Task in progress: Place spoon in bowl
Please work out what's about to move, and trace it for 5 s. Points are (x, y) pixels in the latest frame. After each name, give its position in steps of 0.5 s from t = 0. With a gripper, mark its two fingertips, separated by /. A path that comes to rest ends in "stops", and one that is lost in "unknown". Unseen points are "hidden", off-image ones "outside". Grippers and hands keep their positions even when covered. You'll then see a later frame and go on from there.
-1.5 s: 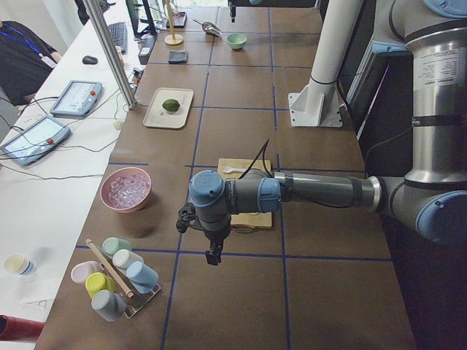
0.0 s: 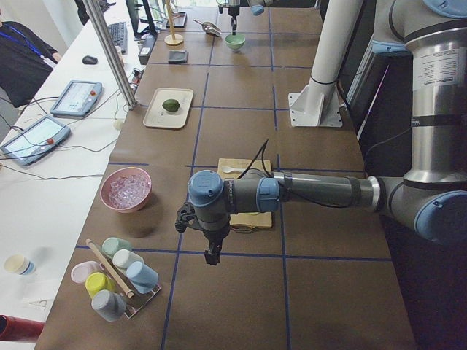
green bowl: (235, 42) (226, 42) (226, 60) (226, 80) (228, 93) (230, 97) (232, 102) stops
robot's left gripper: (217, 260)/(226, 235) (218, 260)/(226, 235) (217, 260)/(225, 234) (217, 259)/(225, 234) (216, 257)/(224, 232) (215, 256)/(224, 231) (215, 256)/(224, 231) (207, 251)/(218, 227) (187, 243)/(202, 221) (184, 238)/(200, 217) (184, 220)/(198, 200)
robot's right gripper: (236, 36)/(236, 36) (228, 37)/(228, 37) (221, 52)/(222, 52) (228, 73)/(229, 72) (234, 89)/(234, 89) (236, 93)/(236, 92) (238, 95)/(239, 94) (230, 87)/(234, 81) (216, 64)/(219, 57) (215, 38)/(215, 31) (229, 17)/(226, 10)

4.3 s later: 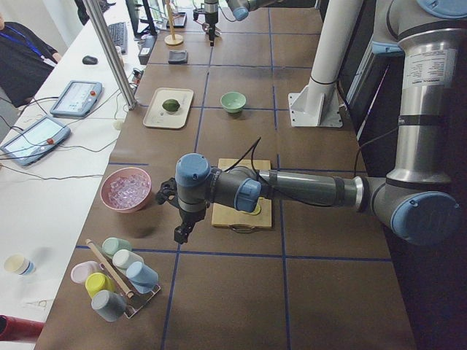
white plastic spoon: hidden hidden hidden (239, 171) (239, 171) (239, 171) (239, 171) (238, 167) (235, 153) (232, 140) (233, 123)
robot's left gripper: (185, 240)/(201, 219) (184, 229)/(199, 209) (195, 200)/(204, 181) (215, 185)/(220, 168) (231, 182)/(234, 166) (237, 181)/(241, 167) (239, 177)/(241, 167) (239, 175)/(241, 170) (240, 173)/(241, 171) (235, 151)/(236, 149) (235, 124)/(237, 121)
robot's right gripper: (214, 47)/(215, 40) (223, 23)/(221, 17) (236, 12)/(232, 5) stops

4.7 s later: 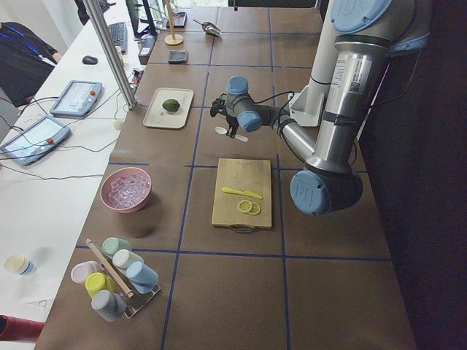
white plastic spoon: (231, 134) (235, 112) (237, 97) (235, 98) (237, 100) (239, 103) (240, 104) hidden (240, 104) stops
robot's left gripper: (233, 138)/(234, 135) (239, 113)/(240, 110) (238, 97)/(239, 95) (236, 100)/(237, 98) (238, 103)/(240, 99) (235, 106)/(240, 95) (225, 116)/(231, 104) (209, 134)/(219, 122) (198, 176)/(208, 158) (206, 221)/(216, 198) (219, 249)/(227, 224)

